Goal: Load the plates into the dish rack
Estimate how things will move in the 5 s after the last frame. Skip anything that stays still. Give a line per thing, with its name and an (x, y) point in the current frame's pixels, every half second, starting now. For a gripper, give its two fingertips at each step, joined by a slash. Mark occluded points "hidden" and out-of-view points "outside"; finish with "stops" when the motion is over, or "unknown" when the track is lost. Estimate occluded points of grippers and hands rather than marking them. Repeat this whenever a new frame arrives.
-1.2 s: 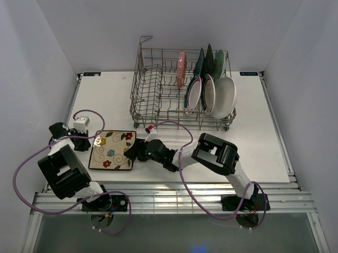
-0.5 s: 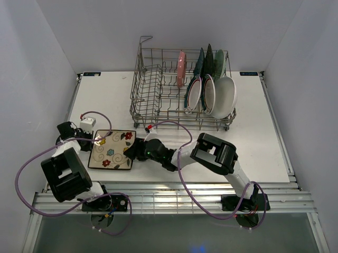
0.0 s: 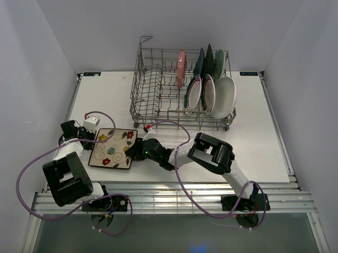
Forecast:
square floral plate: (113, 149) (114, 150) (117, 153) (123, 150) (131, 140) (134, 138) (136, 132) (135, 111) (146, 84) (167, 65) (180, 62)
robot's left gripper: (94, 143)/(94, 143) (101, 146)/(101, 146) (94, 134)/(101, 136) (92, 131)/(105, 134) (84, 126)/(99, 127) (80, 126)/(95, 126) stops
robot's right gripper: (125, 152)/(129, 152) (128, 154)/(130, 154) (130, 156)/(132, 155) (134, 153)/(136, 152) (142, 142)/(143, 141) (142, 136)/(142, 135) (140, 128)/(140, 128) (141, 108)/(141, 108) (156, 81)/(157, 81) (182, 63)/(183, 63) (187, 61)/(187, 61)

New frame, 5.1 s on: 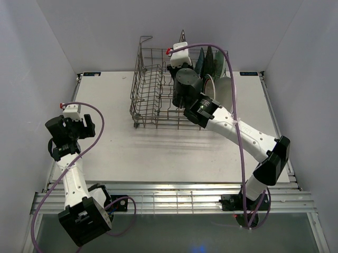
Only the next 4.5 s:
square floral plate: (182, 61) hidden hidden (175, 91) (178, 96) (179, 99) stops
robot's left gripper: (78, 125)/(94, 124) (78, 125)/(94, 125) (78, 125)/(94, 125) (78, 125)/(94, 125) (79, 125)/(94, 125) (79, 125)/(94, 125) (79, 125)/(94, 125) (80, 125)/(96, 125) (89, 126)/(103, 128) (91, 127)/(106, 128)
robot's right gripper: (186, 62)/(187, 62) (177, 67)/(178, 67) (175, 74)/(176, 74) (179, 78)/(179, 78) (180, 85)/(181, 85) (182, 85)/(185, 85) (182, 80)/(195, 81) (192, 85)/(212, 85) (206, 120)/(224, 117) (209, 138)/(224, 136)

